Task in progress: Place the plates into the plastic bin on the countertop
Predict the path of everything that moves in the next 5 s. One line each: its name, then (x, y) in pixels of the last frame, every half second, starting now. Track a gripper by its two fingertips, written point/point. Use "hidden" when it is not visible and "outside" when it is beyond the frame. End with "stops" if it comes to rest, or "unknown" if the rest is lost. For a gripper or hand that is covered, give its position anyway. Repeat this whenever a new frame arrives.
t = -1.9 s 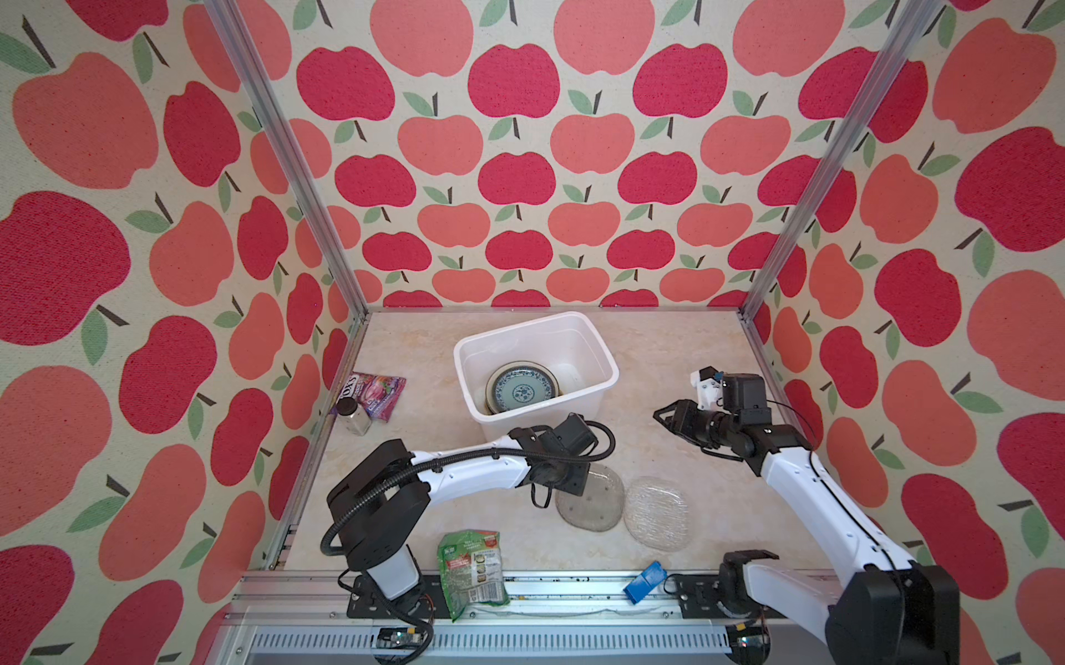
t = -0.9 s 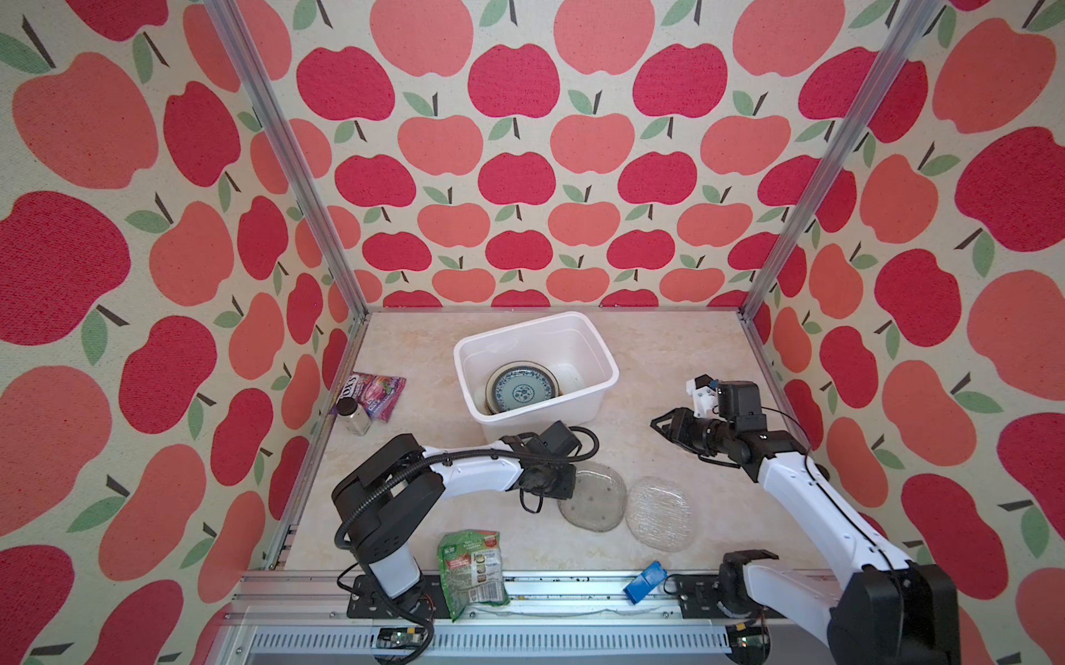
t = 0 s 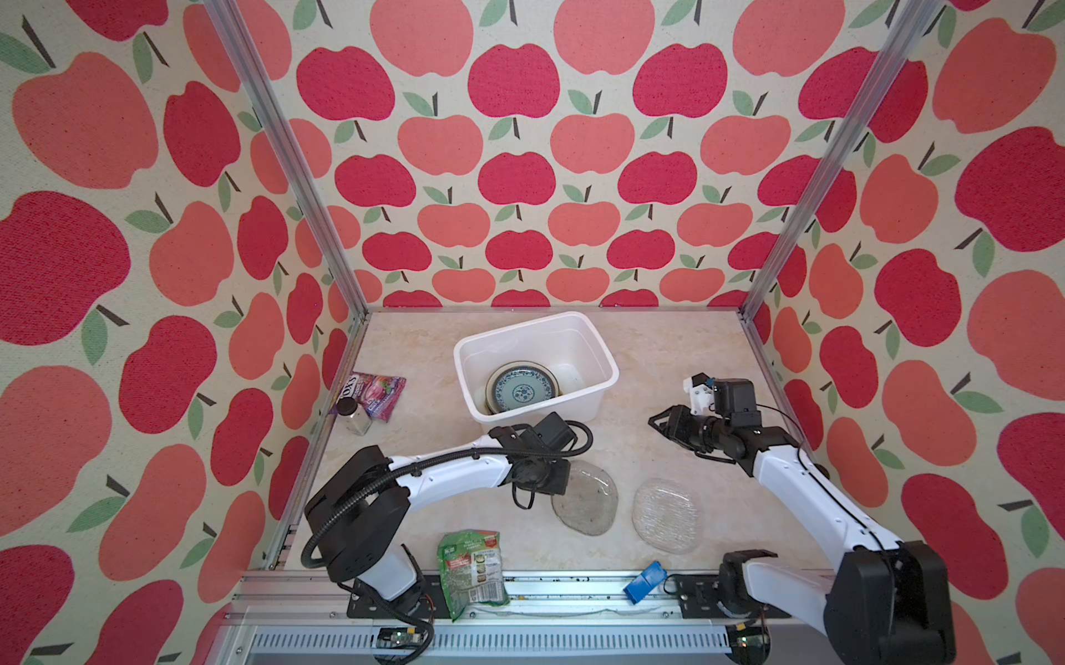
smoky glass plate: (584, 497) (566, 411) (548, 324) (536, 351) (522, 381) (521, 387) (521, 387) (521, 387) (524, 389) stops
robot's left gripper: (557, 484)/(558, 484) (543, 417)/(544, 417) (517, 326)/(518, 326) (511, 349)/(512, 349) (500, 375)/(501, 374) (488, 378)/(502, 373) (485, 309)/(508, 302) (562, 372)/(587, 376) (573, 390)/(597, 395) (604, 394)/(629, 403) (587, 395)/(616, 405)
robot's right gripper: (650, 420)/(660, 425) (649, 416)/(658, 421) (667, 377)/(677, 384) (671, 388)/(682, 395) (667, 373)/(677, 379) (664, 368)/(674, 375) (662, 345)/(672, 351) (659, 372)/(669, 378) (652, 398)/(662, 402) (657, 410)/(667, 414) (655, 408)/(665, 413)

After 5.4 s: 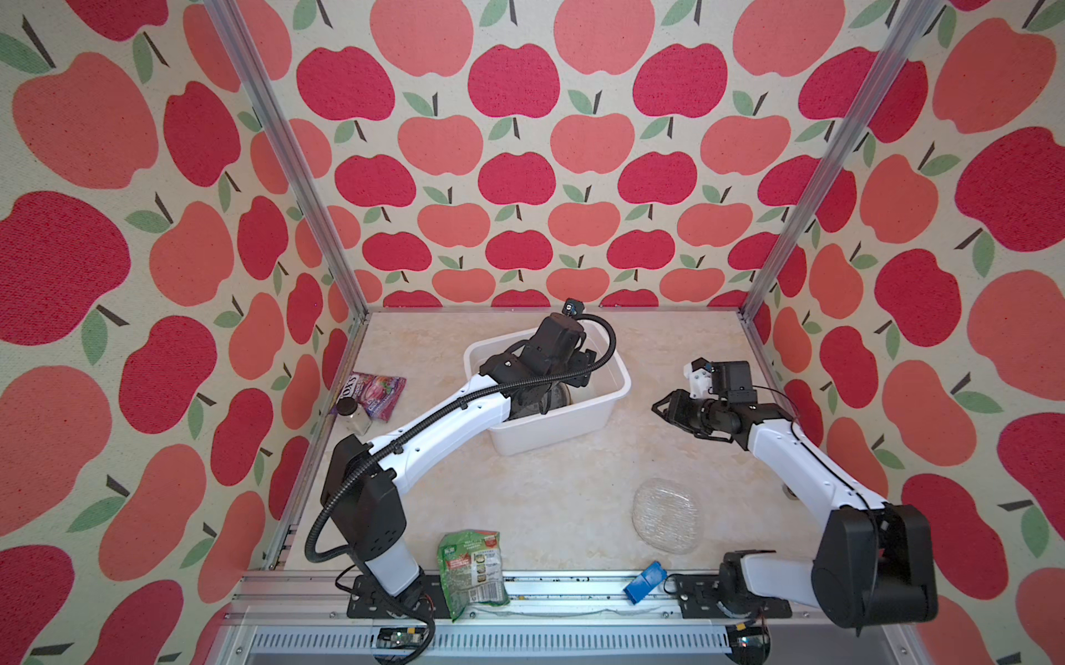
clear textured glass plate: (667, 517) (667, 517) (667, 517) (667, 517) (667, 517) (667, 517) (670, 516) (670, 510) (658, 455) (629, 353) (585, 368)
robot's left gripper: (559, 347)/(591, 358) (603, 371)/(634, 390) (625, 448)/(647, 465) (628, 469)/(647, 479) (637, 484)/(647, 489) (640, 490)/(647, 493) (642, 491)/(646, 493) (643, 487)/(644, 487) (639, 444)/(640, 444) (567, 319)/(568, 319) (522, 345)/(524, 345)
robot's right gripper: (654, 406)/(664, 411) (667, 410)/(678, 416) (673, 419)/(683, 425) (674, 427)/(684, 433) (674, 430)/(684, 436) (675, 435)/(685, 441) (675, 435)/(685, 442) (683, 431)/(692, 438) (699, 417)/(708, 425) (708, 392)/(716, 401) (713, 404)/(724, 411)

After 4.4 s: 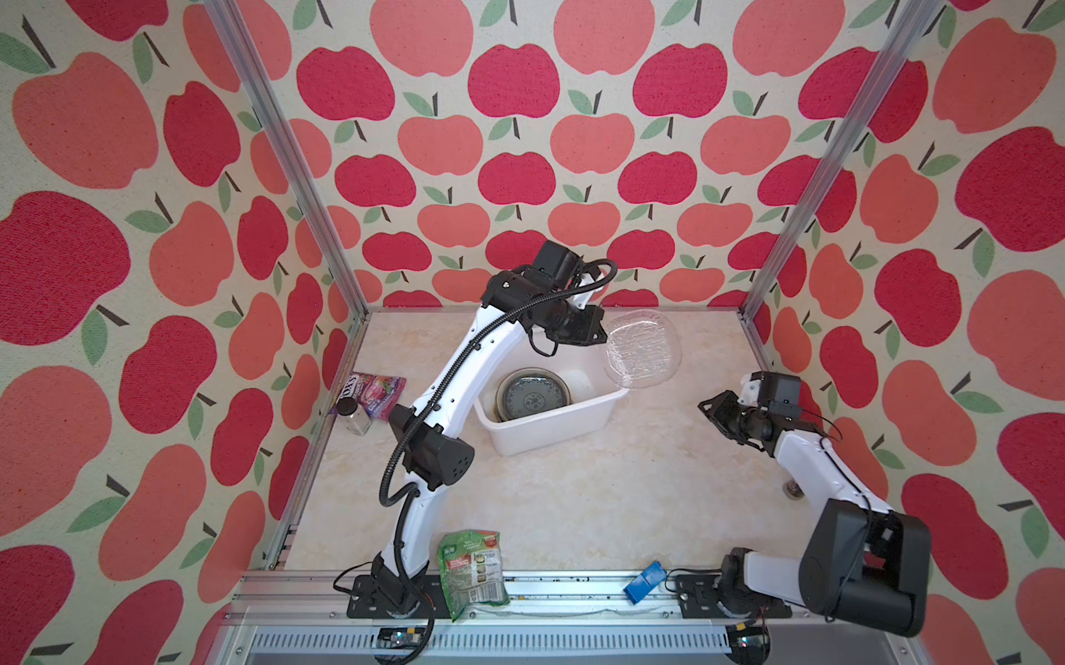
clear textured glass plate: (641, 349) (596, 364) (552, 378) (534, 386) stops
robot's left gripper: (604, 340)/(605, 340) (534, 333)/(535, 333) (512, 358)/(513, 358) (502, 381)/(517, 380) (498, 363)/(518, 362) (537, 363)/(560, 362) (554, 359)/(576, 364) (543, 360)/(564, 366) (533, 367)/(554, 374) (536, 322)/(560, 328) (468, 288)/(511, 290)
robot's right gripper: (702, 403)/(710, 411) (712, 398)/(722, 405) (711, 400)/(722, 407) (708, 395)/(719, 402) (705, 386)/(716, 393) (697, 386)/(708, 393) (697, 383)/(708, 389) (696, 381)/(707, 388) (694, 381)/(705, 388) (694, 372)/(704, 379) (683, 341)/(707, 354)

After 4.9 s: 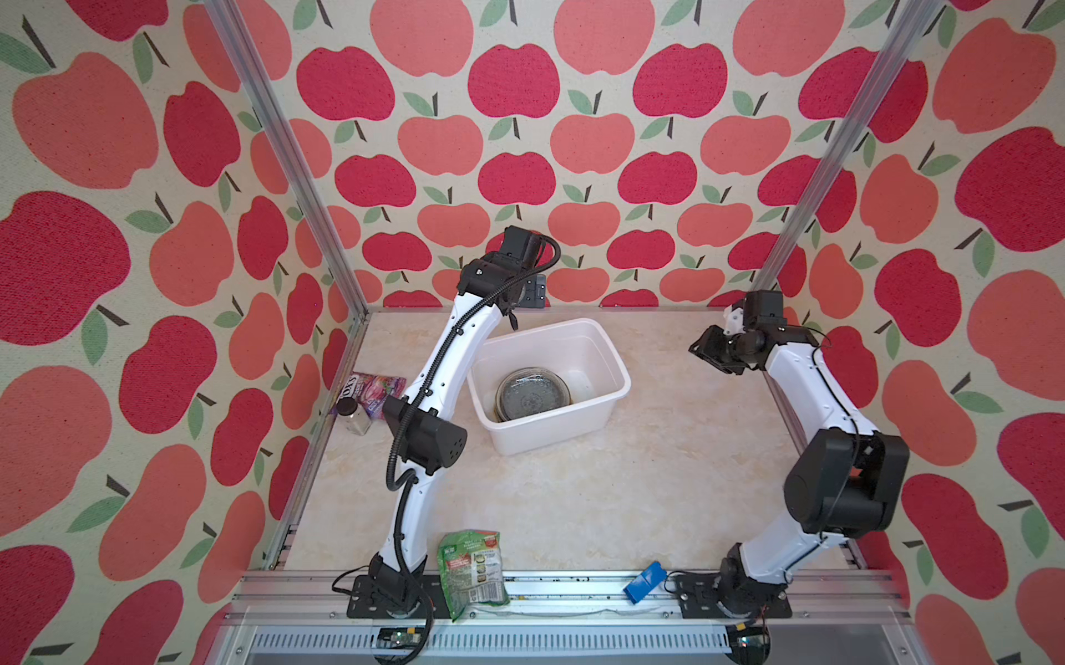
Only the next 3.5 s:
robot's left gripper: (490, 289)/(533, 291) (393, 348)/(441, 339) (362, 413)/(407, 396) (372, 405)/(415, 393) (380, 416)/(419, 407) (381, 402)/(421, 393) stops
robot's right gripper: (691, 347)/(704, 356) (665, 362)/(699, 374) (670, 370)/(706, 382) (663, 374)/(703, 378) (670, 382)/(711, 385) (689, 386)/(731, 389) stops

